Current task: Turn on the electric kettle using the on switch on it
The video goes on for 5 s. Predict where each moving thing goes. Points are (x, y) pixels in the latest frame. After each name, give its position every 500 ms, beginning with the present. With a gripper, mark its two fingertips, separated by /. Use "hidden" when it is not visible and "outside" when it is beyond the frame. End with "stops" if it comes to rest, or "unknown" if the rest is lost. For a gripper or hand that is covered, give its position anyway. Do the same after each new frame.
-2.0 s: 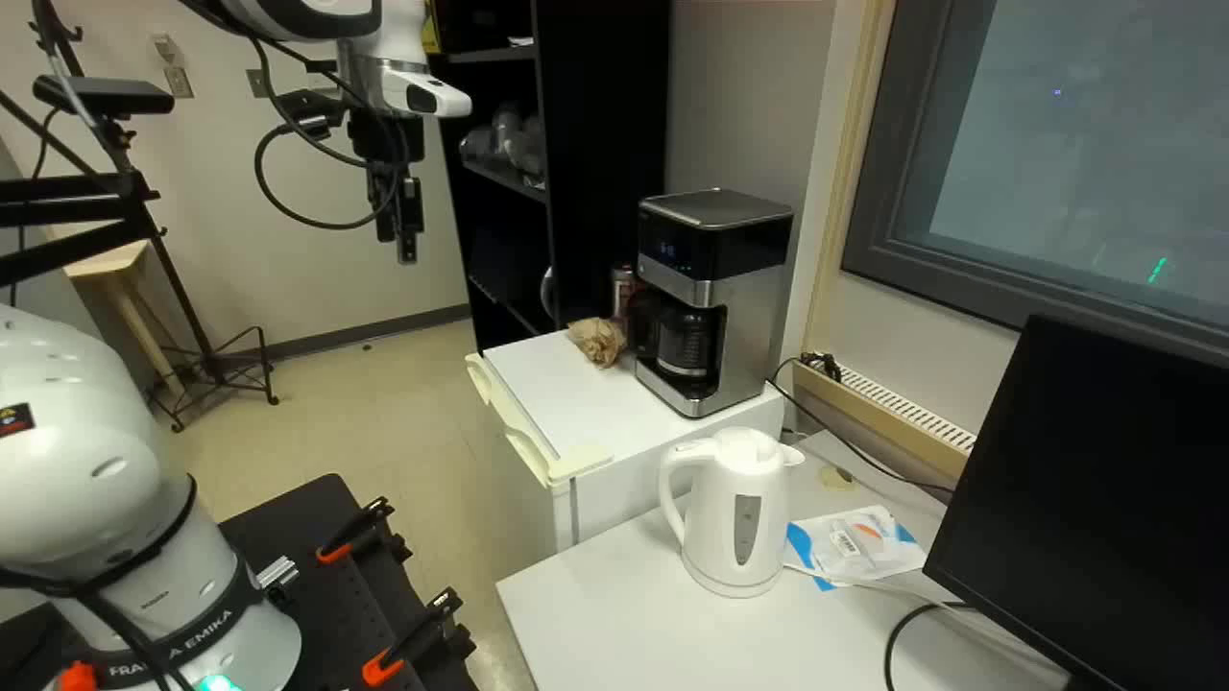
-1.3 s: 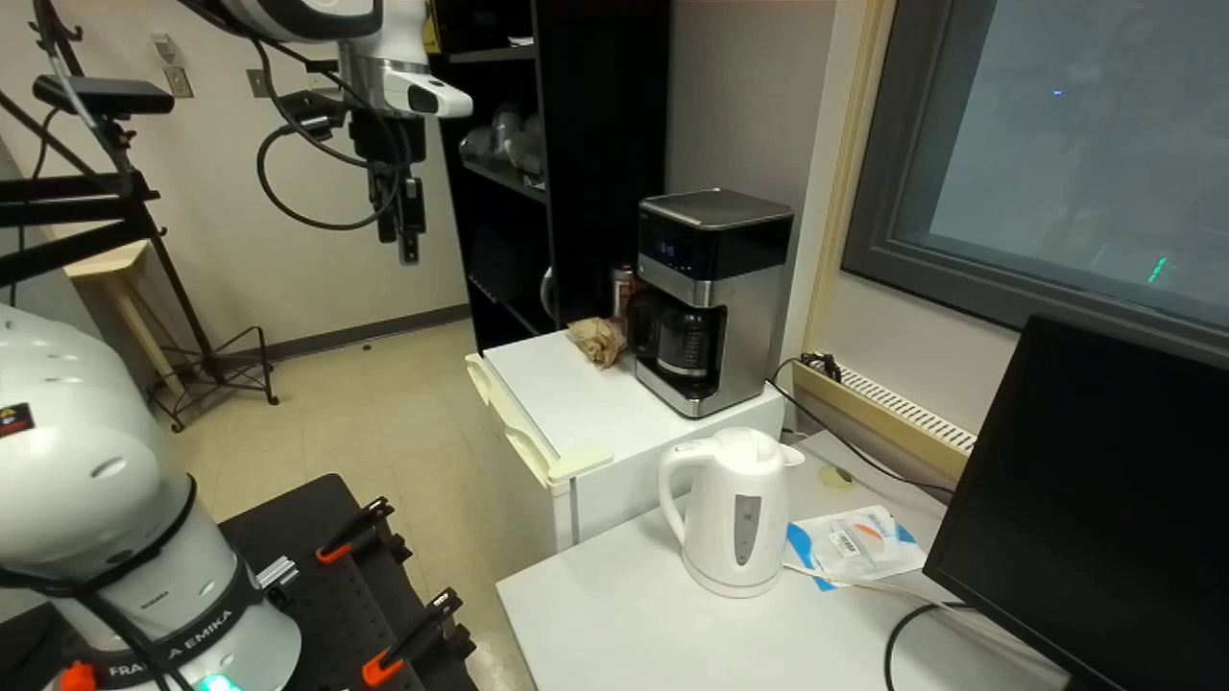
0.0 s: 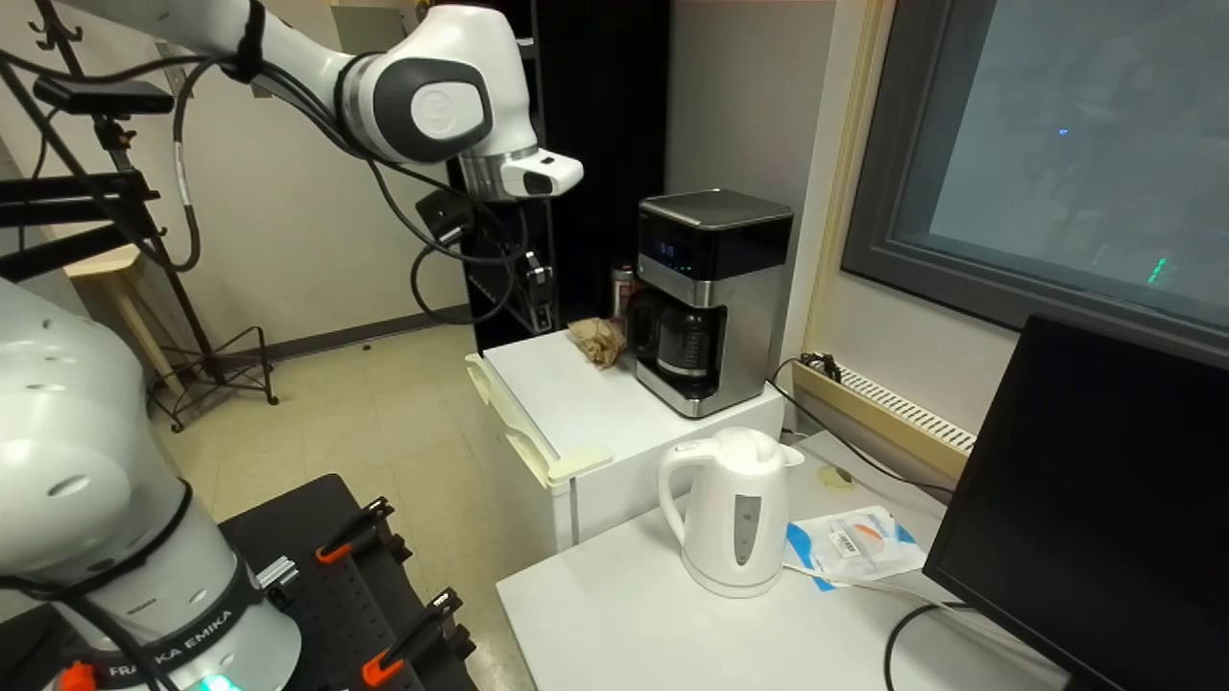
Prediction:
gripper: (547, 329)/(536, 316) (582, 346)/(582, 346) (617, 364)/(617, 363) (642, 379)/(642, 379) (653, 402)/(653, 401) (664, 418)/(664, 417) (675, 423)/(675, 423) (685, 431)/(685, 431) (691, 438)/(691, 438) stops

